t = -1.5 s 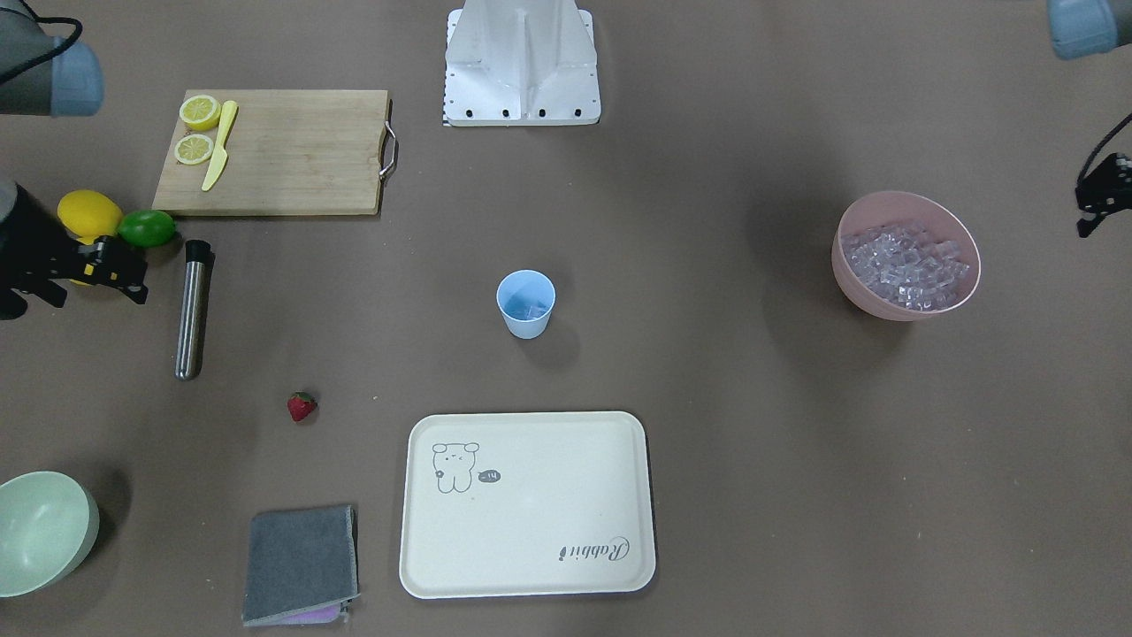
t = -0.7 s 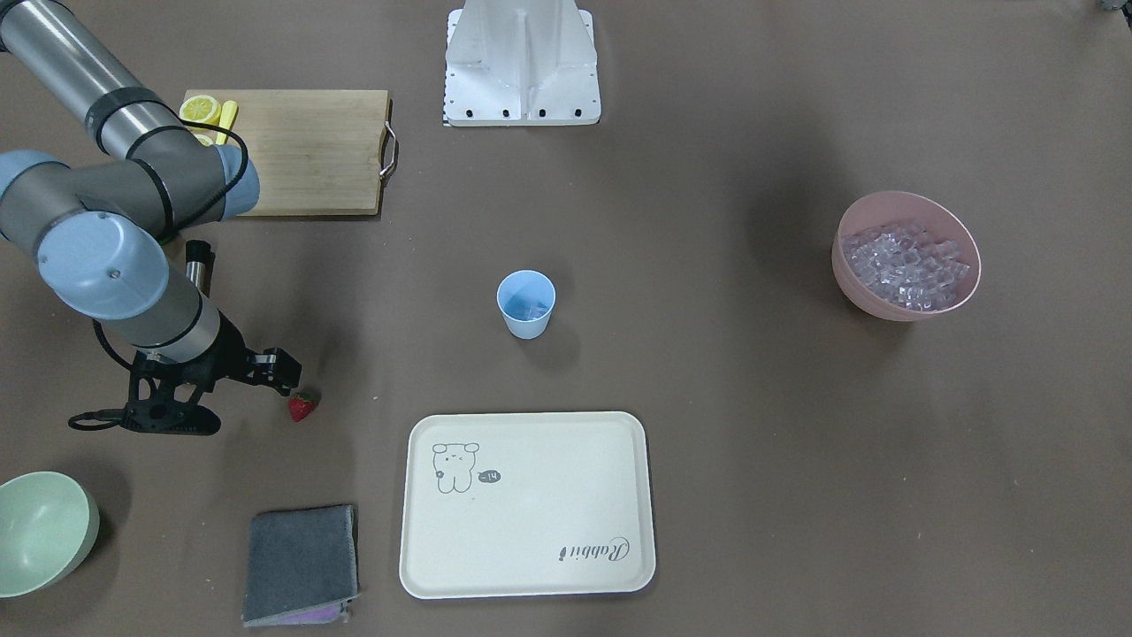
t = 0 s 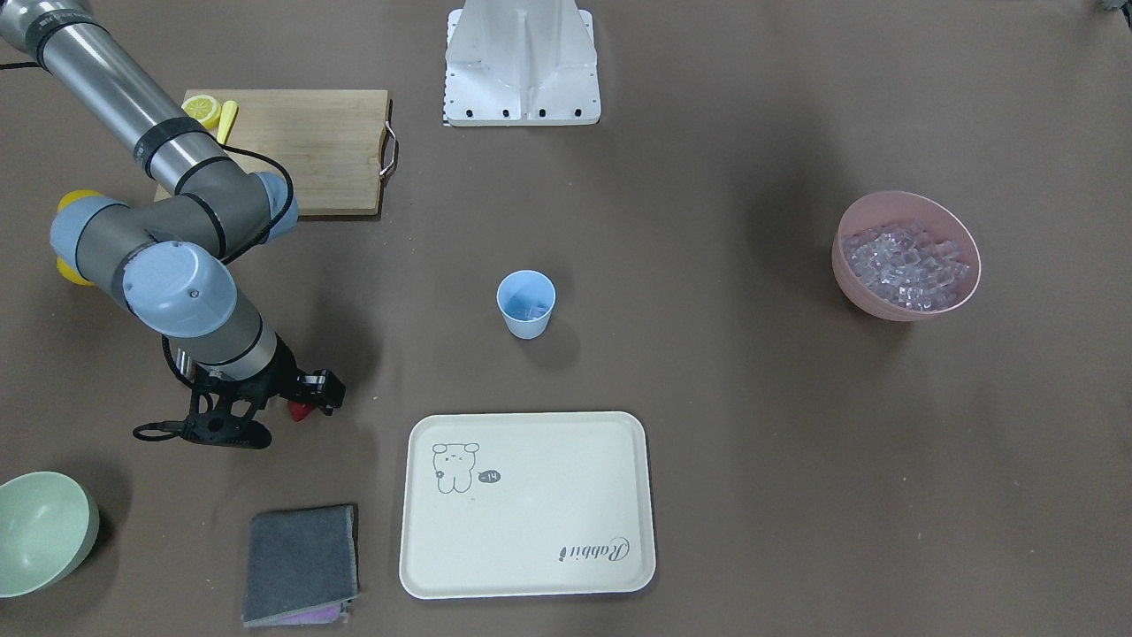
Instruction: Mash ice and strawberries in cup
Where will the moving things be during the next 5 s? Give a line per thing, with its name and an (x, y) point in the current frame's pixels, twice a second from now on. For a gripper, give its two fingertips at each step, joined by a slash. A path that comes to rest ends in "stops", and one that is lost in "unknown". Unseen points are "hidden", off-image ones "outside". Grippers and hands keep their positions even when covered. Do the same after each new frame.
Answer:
red strawberry: (302, 405) (359, 377) (415, 349) (466, 327) (502, 317) (524, 309) (522, 304) stops
robot's right gripper: (331, 410)/(270, 405) (329, 408)/(294, 404) (357, 392)/(335, 391) (508, 311)/(486, 314) (547, 288)/(522, 289) (561, 280)/(500, 284) (476, 298)/(410, 294) (337, 320)/(266, 320) (251, 326)/(179, 331) (219, 330)/(148, 336) (211, 332)/(142, 334)

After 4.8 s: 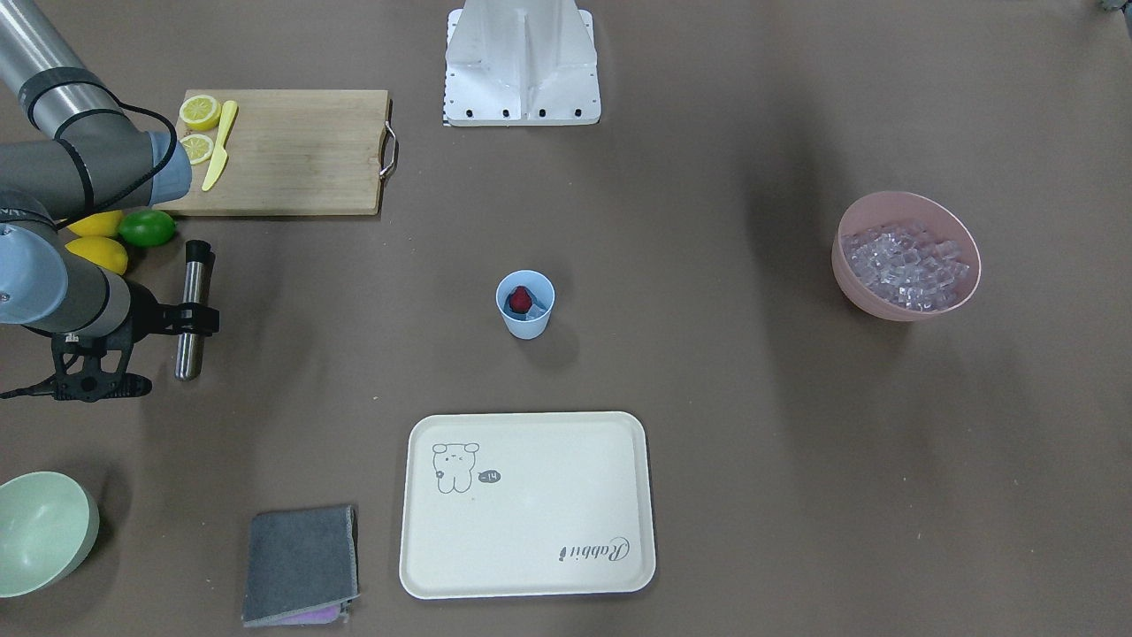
steel muddler with black tip: (193, 310) (193, 310) (193, 310) (193, 310) (201, 321) (210, 333) (259, 324) (342, 298) (424, 272) (476, 263) (503, 269)
robot's right gripper: (211, 330)/(141, 333) (215, 336)/(147, 338) (214, 337)/(163, 338) (212, 336)/(173, 337) (209, 333)/(189, 334) (230, 353)/(209, 355) (230, 344)/(205, 350) (310, 301)/(285, 313) (435, 273)/(413, 287) (497, 250)/(476, 264) (522, 253)/(501, 266)

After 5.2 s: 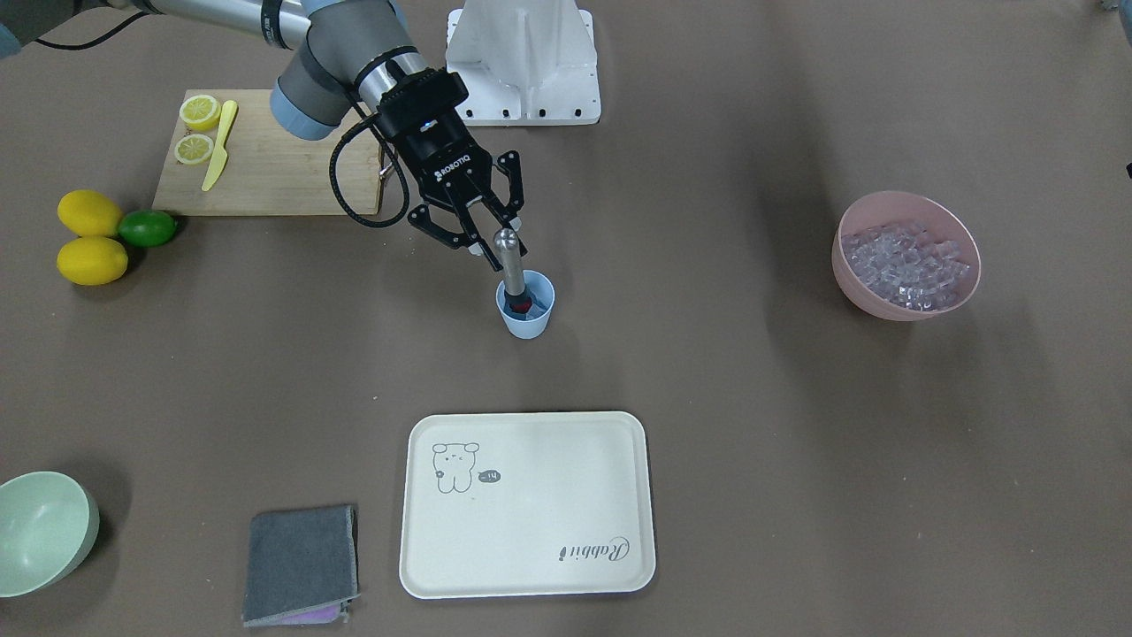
steel muddler with black tip: (513, 271) (519, 271) (525, 272) (531, 273) (487, 254) (444, 235) (384, 224) (287, 240) (220, 289) (174, 324) (183, 324)
robot's right gripper: (525, 261)/(505, 274) (527, 274)/(507, 286) (559, 252)/(539, 265) (546, 270)/(527, 283) (548, 277)/(529, 291) (517, 247)/(495, 260) (391, 231)/(367, 236) (294, 263)/(272, 264) (212, 317)/(191, 318) (179, 353)/(159, 354) (187, 354)/(167, 355)

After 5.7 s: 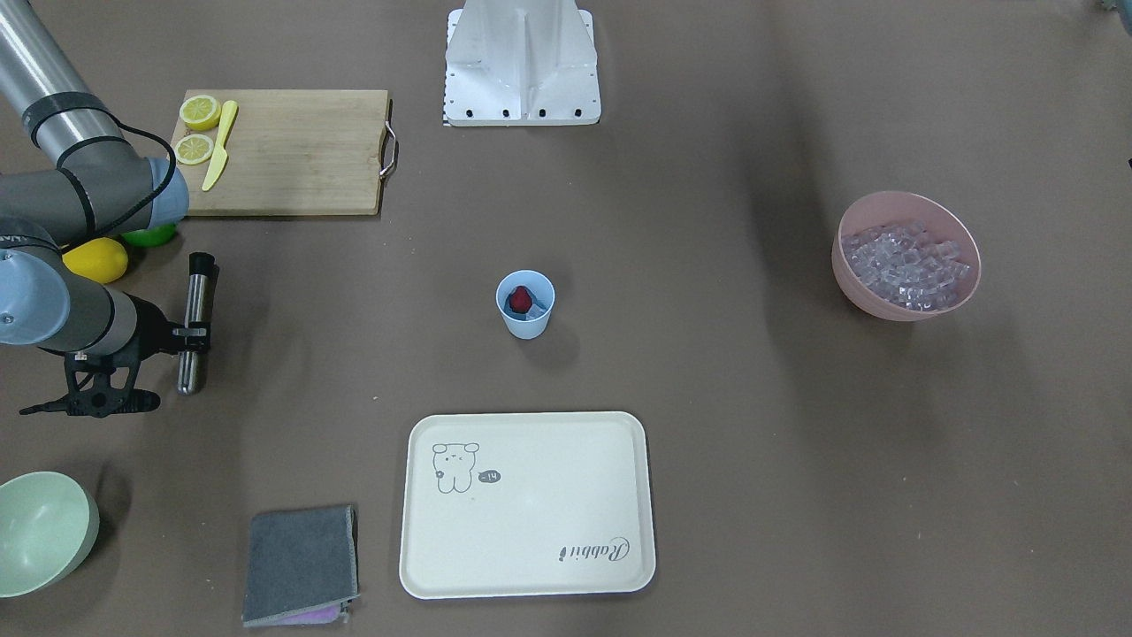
robot's right gripper: (207, 347)/(182, 348) (204, 365)/(134, 370) (53, 382)/outside outside outside outside outside outside stops

